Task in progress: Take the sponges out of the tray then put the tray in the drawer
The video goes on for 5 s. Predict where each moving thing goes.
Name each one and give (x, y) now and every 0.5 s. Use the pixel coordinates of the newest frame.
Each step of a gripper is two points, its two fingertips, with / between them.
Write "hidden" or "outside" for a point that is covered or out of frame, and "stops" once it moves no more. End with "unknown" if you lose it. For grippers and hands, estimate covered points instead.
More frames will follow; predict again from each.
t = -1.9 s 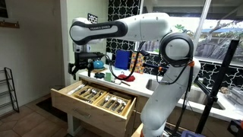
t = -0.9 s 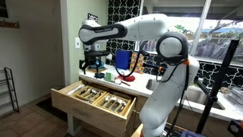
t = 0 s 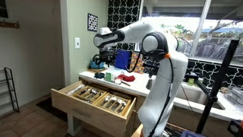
gripper: (108, 67)/(100, 69) (113, 70)/(106, 73) (115, 69)/(110, 73) (114, 69)/(109, 73) (114, 69)/(110, 72) (115, 71)/(111, 73) (115, 73)/(110, 74) (113, 73)/(109, 75) (113, 73)/(109, 75) stops

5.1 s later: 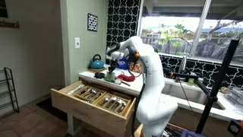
green scouring sponge: (108, 77) (108, 74) (109, 71) (114, 71) (119, 72) (123, 74) (125, 79) (125, 78) (123, 81) stops
white and green sponge: (112, 76) (112, 73) (113, 70) (117, 70) (122, 70) (126, 72) (127, 77) (127, 77) (125, 79) stops
gripper: (111, 74)/(110, 74) (111, 72)/(110, 72) (111, 68)/(110, 68) (114, 64)/(113, 65) (120, 66)/(119, 67) (123, 71)/(122, 72) (124, 75)/(124, 76) (125, 74)/(124, 76) (123, 73)/(120, 77) (119, 72)/(116, 75) (115, 72)/(111, 75)

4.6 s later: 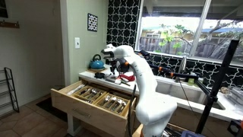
grey tray: (111, 80) (111, 80) (111, 80) (111, 80) (109, 80) (106, 81) (104, 83) (102, 86) (100, 92) (100, 96) (104, 99)
white and orange scrubber: (118, 81) (118, 81) (118, 81) (118, 81) (117, 80) (115, 80) (113, 81) (111, 82) (108, 86) (107, 89) (108, 91)
gripper: (118, 71)/(115, 74) (114, 73)/(111, 75) (112, 75)/(110, 77) (111, 77)/(110, 77) (108, 77)/(108, 77) (103, 79)/(103, 79) (100, 83)/(100, 83) (99, 84)/(99, 85) (97, 90)/(98, 90) (98, 94)/(99, 94) (100, 96)/(101, 96)

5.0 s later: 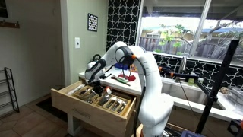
gripper: (100, 96)/(101, 96) (101, 97)/(101, 97) (101, 98)/(101, 98) (100, 99)/(101, 99) (100, 100)/(101, 100) (100, 100)/(101, 100) (100, 100)/(100, 100) (98, 99)/(101, 100) (94, 94)/(101, 97) (88, 96)/(95, 98) (80, 96)/(87, 98)

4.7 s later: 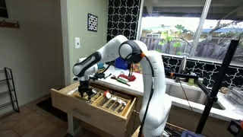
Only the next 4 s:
grey tray: (104, 101) (104, 101) (104, 101) (106, 99) (109, 96) hidden hidden hidden hidden
white and orange scrubber: (108, 95) (108, 95) (108, 95) (109, 94) (112, 92) hidden hidden hidden hidden
wooden cutlery drawer: (93, 107) (93, 107) (93, 106) (95, 105) (99, 102) (103, 99) (105, 96) (106, 95) (107, 94)
gripper: (83, 97)/(90, 99) (78, 97)/(86, 99) (77, 102)/(85, 103) (79, 102)/(87, 103) (87, 97)/(93, 99) (91, 94)/(97, 97) (93, 94)/(98, 96) (96, 86)/(97, 90) (100, 78)/(98, 83)

